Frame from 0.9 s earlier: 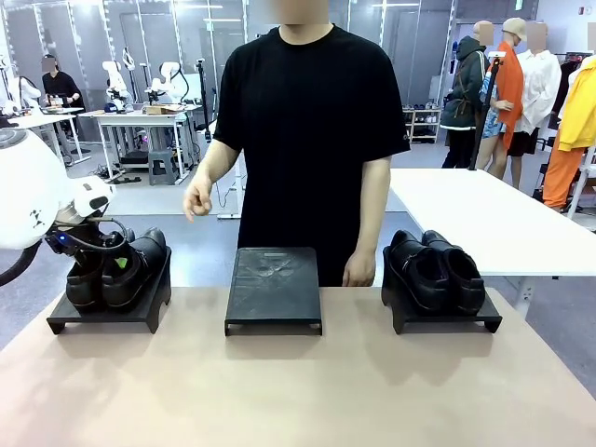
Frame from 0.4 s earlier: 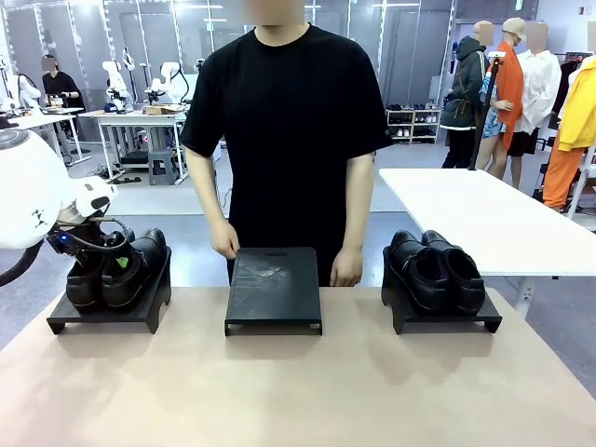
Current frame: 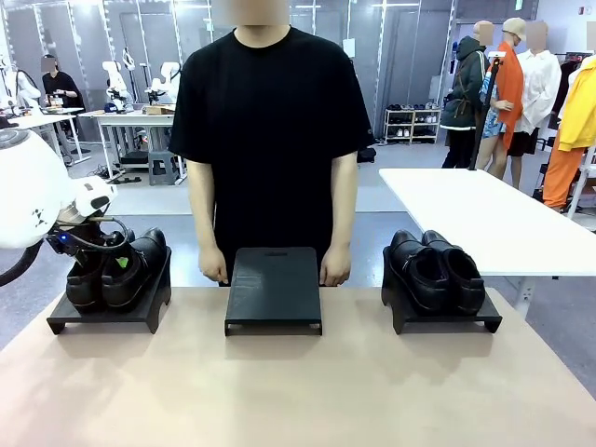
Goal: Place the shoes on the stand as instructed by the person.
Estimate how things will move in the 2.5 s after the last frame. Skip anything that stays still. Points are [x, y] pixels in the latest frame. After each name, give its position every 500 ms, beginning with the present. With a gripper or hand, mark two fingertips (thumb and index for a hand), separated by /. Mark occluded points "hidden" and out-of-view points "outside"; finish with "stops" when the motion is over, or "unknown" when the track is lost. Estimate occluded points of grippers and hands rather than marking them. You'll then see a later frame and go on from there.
hand on the left: [226, 281]/[220, 281] [212, 285]/[204, 286] [231, 277]/[224, 279] [239, 272]/[232, 276] [236, 278]/[230, 282] [224, 282]/[217, 285]
hand on the right: [321, 283]/[328, 286] [317, 281]/[322, 286] [328, 284]/[335, 286] [346, 285]/[354, 288] [343, 284]/[350, 287] [325, 285]/[333, 288]
robot's left gripper: [123, 264]/[86, 260] [80, 238]/[49, 245] outside outside outside outside

